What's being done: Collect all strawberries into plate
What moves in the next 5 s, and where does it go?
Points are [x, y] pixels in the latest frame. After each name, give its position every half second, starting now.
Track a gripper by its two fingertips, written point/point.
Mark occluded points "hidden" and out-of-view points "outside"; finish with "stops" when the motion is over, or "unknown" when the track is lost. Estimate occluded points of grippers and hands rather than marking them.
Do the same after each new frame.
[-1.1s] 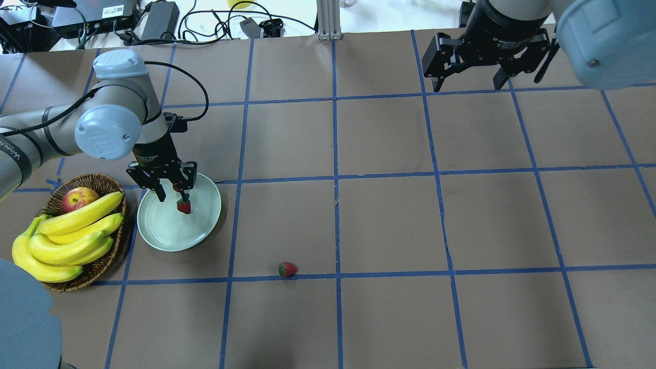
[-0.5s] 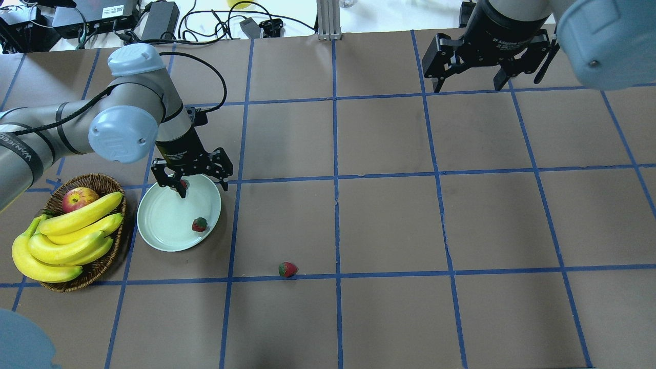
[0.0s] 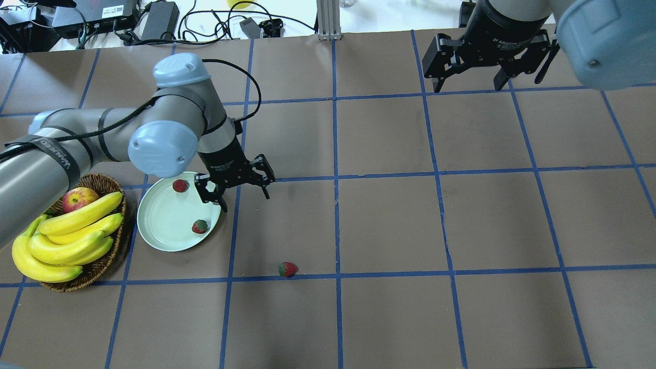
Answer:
red strawberry: [288, 270] [288, 270] [288, 270] [288, 270] [292, 269] [291, 251] [260, 217] [192, 194] [166, 202] [154, 213] [153, 213]
robot's left gripper: [259, 230]/[296, 216] [274, 257]/[311, 244] [274, 269]/[311, 258] [271, 270]/[308, 262] [283, 267]/[300, 264] [284, 255]/[299, 252] [250, 204]/[264, 201] [177, 191]/[191, 190] [156, 197]/[178, 196] [131, 165]/[173, 162] [95, 120]/[148, 115]

